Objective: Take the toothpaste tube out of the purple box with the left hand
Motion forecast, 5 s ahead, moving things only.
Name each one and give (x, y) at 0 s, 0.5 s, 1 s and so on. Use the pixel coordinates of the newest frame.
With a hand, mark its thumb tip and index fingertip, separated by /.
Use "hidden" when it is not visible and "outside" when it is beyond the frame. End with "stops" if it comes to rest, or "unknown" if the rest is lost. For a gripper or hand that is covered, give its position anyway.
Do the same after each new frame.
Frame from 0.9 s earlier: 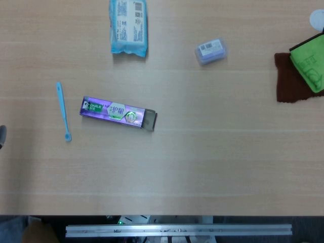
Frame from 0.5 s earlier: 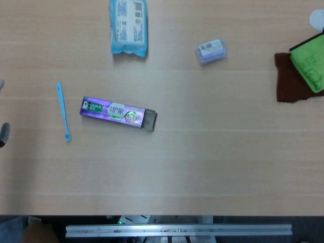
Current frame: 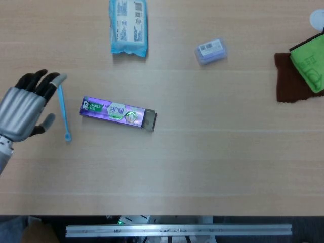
purple toothpaste box: (116, 113) (116, 113) (116, 113) (116, 113) (118, 110) (113, 103) (119, 95) (124, 92) (125, 104) (117, 108) (112, 107)
toothpaste tube with white cap: hidden hidden hidden hidden hidden hidden (165, 114) (184, 120) (197, 125) stops
left robot hand: (52, 116)/(65, 76) (83, 115)/(104, 81) (93, 116)/(112, 87) (97, 118)/(113, 93) (99, 117)/(111, 96) (95, 109)/(108, 91) (105, 102)/(119, 85) (110, 100)/(123, 81) (106, 112)/(119, 91) (98, 118)/(109, 95) (88, 114)/(100, 78)

